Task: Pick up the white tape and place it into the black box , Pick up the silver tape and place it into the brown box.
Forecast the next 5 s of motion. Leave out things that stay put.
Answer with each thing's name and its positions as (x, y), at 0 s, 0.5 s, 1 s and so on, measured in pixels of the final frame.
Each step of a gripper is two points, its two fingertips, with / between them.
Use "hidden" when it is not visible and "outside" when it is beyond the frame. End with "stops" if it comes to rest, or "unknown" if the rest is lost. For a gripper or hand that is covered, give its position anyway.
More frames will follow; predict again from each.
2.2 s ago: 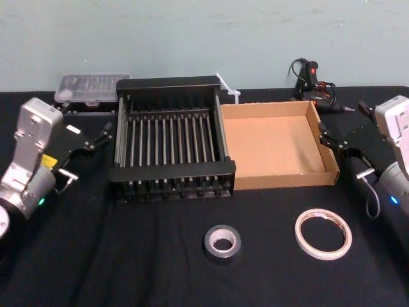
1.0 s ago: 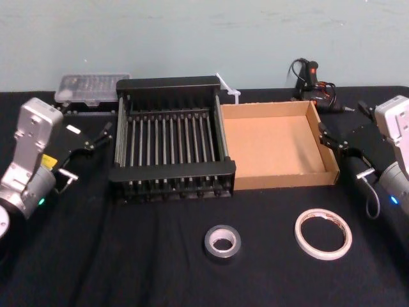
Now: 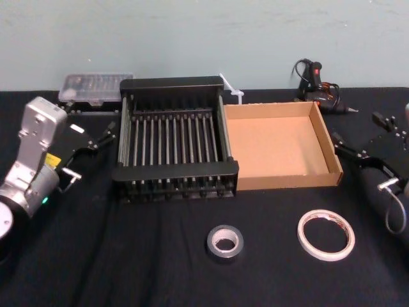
robot's right gripper: (337, 135)/(375, 118) (342, 159)/(379, 142) (334, 189)/(369, 171) (323, 206)/(355, 189) (320, 214)/(350, 197) (318, 222)/(348, 205) (318, 226)/(348, 209) (318, 227)/(348, 209) (318, 227)/(348, 209) (321, 225)/(345, 211) (329, 220)/(338, 215)

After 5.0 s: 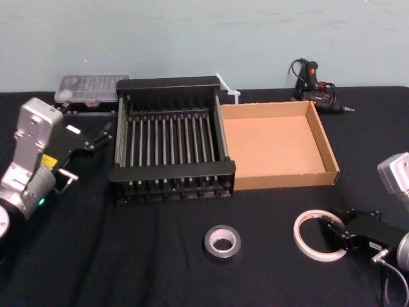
white tape roll: (321, 235) (317, 235) (316, 234) (311, 214) (305, 189) (290, 163) (262, 142) (236, 132) (217, 129) (208, 128) (197, 137)
robot's right gripper: (329, 220)/(338, 215) (333, 219)/(336, 217) (333, 219)/(336, 217) (334, 207)/(337, 205) (327, 174)/(331, 172) (306, 146)/(309, 144) (276, 123)/(279, 121) (247, 113)/(250, 111) (229, 110)/(233, 108) (220, 108)/(223, 106) (220, 109)/(223, 106)

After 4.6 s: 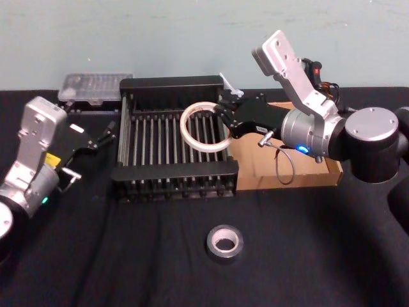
white tape roll: (206, 127) (195, 140) (188, 148) stops
robot's right gripper: (220, 108)/(223, 106) (219, 109)/(224, 105) (212, 114)/(229, 99) (207, 119)/(234, 95) (222, 121)/(250, 98) (242, 161)/(269, 134) (237, 209)/(260, 178) (235, 229)/(256, 197) (231, 236)/(253, 204) (228, 238)/(249, 207) (225, 238)/(246, 208)

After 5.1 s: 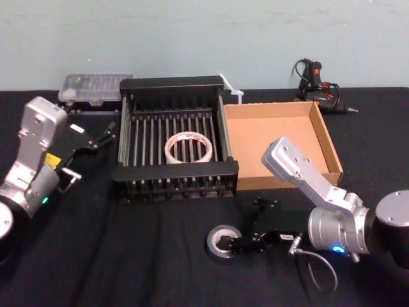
silver tape roll: (224, 244) (224, 244) (224, 244) (225, 243) (227, 242) (230, 241) (233, 237) (236, 229) (239, 222) (253, 195) (268, 168)
robot's right gripper: (224, 238)/(245, 208) (224, 239)/(244, 210) (224, 240)/(244, 211) (224, 240)/(245, 211) (225, 237)/(242, 213) (230, 230)/(238, 220) (234, 227)/(237, 222) (235, 225)/(239, 221) (246, 208)/(249, 204) (265, 174)/(269, 171) (280, 153)/(285, 151)

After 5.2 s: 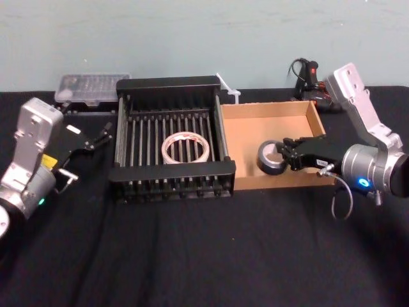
silver tape roll: (273, 157) (278, 150) (282, 145) (283, 148) (282, 157) stops
robot's right gripper: (284, 147)/(289, 145) (290, 139)/(295, 137) (293, 136)/(298, 134) (293, 136)/(298, 134) (286, 138)/(301, 132) (279, 141)/(308, 130) (282, 135)/(313, 121) (297, 122)/(334, 104) (303, 132)/(340, 115) stops

